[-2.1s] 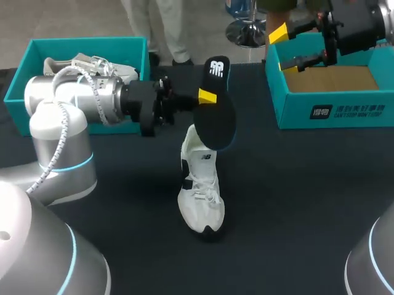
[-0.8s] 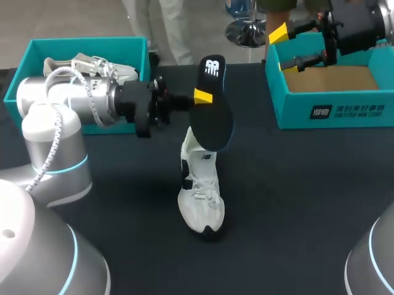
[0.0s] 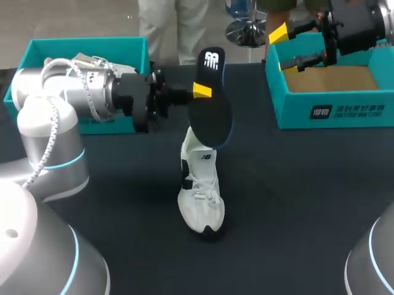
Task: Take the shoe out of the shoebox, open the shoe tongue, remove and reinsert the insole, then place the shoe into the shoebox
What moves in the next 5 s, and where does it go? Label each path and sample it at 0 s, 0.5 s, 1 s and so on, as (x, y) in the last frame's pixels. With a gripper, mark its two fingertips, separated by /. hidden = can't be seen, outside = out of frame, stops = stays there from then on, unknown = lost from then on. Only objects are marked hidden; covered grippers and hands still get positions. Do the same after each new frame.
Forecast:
black and blue insole: (211, 101) (209, 102) (206, 101) (203, 100) (203, 100) (203, 100) (203, 100) (203, 100) (203, 100) (202, 97) (197, 90)
robot's left gripper: (210, 94)/(210, 96) (213, 94)/(213, 96) (206, 96)/(207, 98) (203, 94)/(203, 96) (203, 94)/(203, 96) (203, 94)/(203, 96) (203, 94)/(203, 96) (203, 94)/(203, 96) (203, 94)/(203, 96) (203, 94)/(203, 96) (196, 84)/(196, 87)
robot's right gripper: (270, 42)/(278, 66) (270, 42)/(278, 66) (270, 42)/(278, 66) (270, 42)/(278, 66) (269, 42)/(278, 66) (269, 42)/(278, 66) (283, 53)/(294, 76) (292, 58)/(303, 81) (292, 56)/(302, 80) (292, 65)/(300, 89) (293, 65)/(301, 89)

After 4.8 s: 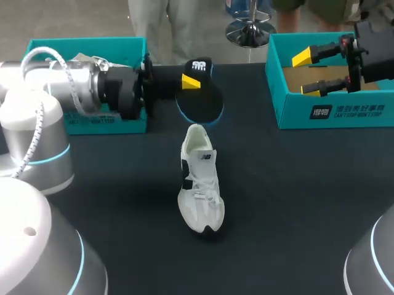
black and blue insole: (199, 92) (194, 86) (195, 83) (198, 83) (199, 84) (199, 90) (200, 98) (201, 99) (203, 100) (206, 100) (209, 100)
robot's left gripper: (199, 87)/(199, 90) (193, 84)/(194, 87) (194, 84)/(194, 87) (199, 87)/(199, 89) (199, 87)/(199, 88) (199, 90)/(199, 90) (199, 91)/(199, 90) (200, 93)/(199, 91) (202, 91)/(202, 89) (205, 91)/(205, 89) (208, 92)/(208, 90)
robot's right gripper: (293, 65)/(301, 89) (293, 65)/(301, 89) (293, 65)/(301, 89) (293, 65)/(301, 89) (293, 65)/(301, 89) (293, 65)/(301, 89) (293, 65)/(301, 89) (293, 65)/(301, 89) (282, 64)/(300, 86) (262, 54)/(290, 73) (230, 52)/(265, 67)

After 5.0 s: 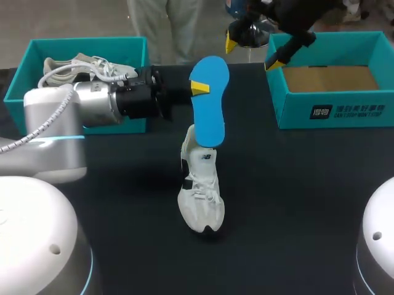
robot's right gripper: (230, 52)/(265, 67) (216, 50)/(256, 59) (198, 52)/(240, 55) (191, 55)/(234, 54) (190, 55)/(233, 54) (185, 50)/(228, 51) (208, 50)/(248, 58) (229, 50)/(263, 63) (242, 55)/(268, 75) (252, 63)/(268, 87) (257, 74)/(267, 99)

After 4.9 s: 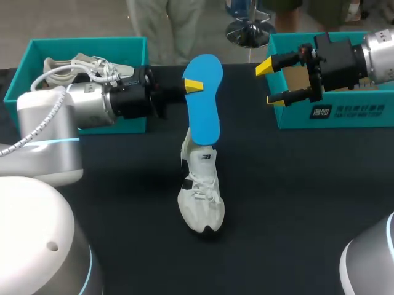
black and blue insole: (203, 98) (202, 97) (201, 94) (200, 89) (199, 83) (200, 79) (199, 83) (203, 97) (203, 101) (203, 99) (206, 97)
robot's left gripper: (203, 89)/(202, 87) (202, 89)/(201, 87) (200, 87)/(200, 85) (199, 85)/(198, 84) (199, 87)/(199, 88) (200, 84)/(200, 86) (200, 86)/(200, 88) (202, 96)/(202, 99) (203, 98)/(203, 100) (202, 94)/(202, 96) (203, 93)/(204, 94)
robot's right gripper: (256, 73)/(266, 98) (260, 80)/(266, 106) (260, 81)/(268, 107) (260, 81)/(268, 107) (260, 81)/(267, 107) (260, 81)/(268, 107) (260, 81)/(268, 107) (260, 81)/(267, 107) (260, 81)/(267, 107) (260, 81)/(267, 107) (246, 81)/(253, 106)

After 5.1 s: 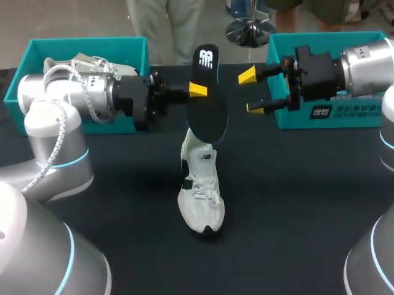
black and blue insole: (207, 96) (216, 92) (219, 90) (222, 89) (227, 85) (234, 83) (240, 82) (242, 82) (241, 77) (238, 69) (235, 66)
robot's left gripper: (205, 93)/(205, 94) (214, 88)/(215, 89) (218, 86)/(219, 87) (219, 86)/(219, 87) (210, 78)/(213, 96) (182, 73)/(185, 97) (160, 82)/(157, 104) (146, 89)/(138, 108) (142, 91)/(134, 111) stops
robot's right gripper: (241, 82)/(248, 106) (224, 82)/(231, 103) (220, 89)/(224, 100) (221, 96)/(221, 97) (227, 90)/(227, 92) (234, 89)/(235, 90) (240, 89)/(240, 90) (243, 90)/(244, 91) (243, 89)/(244, 90) (239, 79)/(239, 80) (235, 76)/(236, 77)

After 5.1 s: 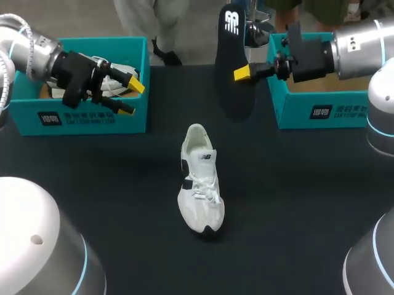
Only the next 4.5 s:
black and blue insole: (234, 65) (222, 61) (212, 58) (208, 70) (204, 80) (204, 84) (207, 91) (210, 98) (209, 101) (208, 97)
robot's right gripper: (235, 77)/(235, 77) (219, 74)/(219, 75) (214, 72)/(214, 73) (210, 83)/(210, 83) (205, 95)/(206, 95) (206, 94)/(206, 95) (204, 104)/(205, 104) (212, 111)/(213, 111) (210, 117)/(210, 117) (210, 110)/(210, 110)

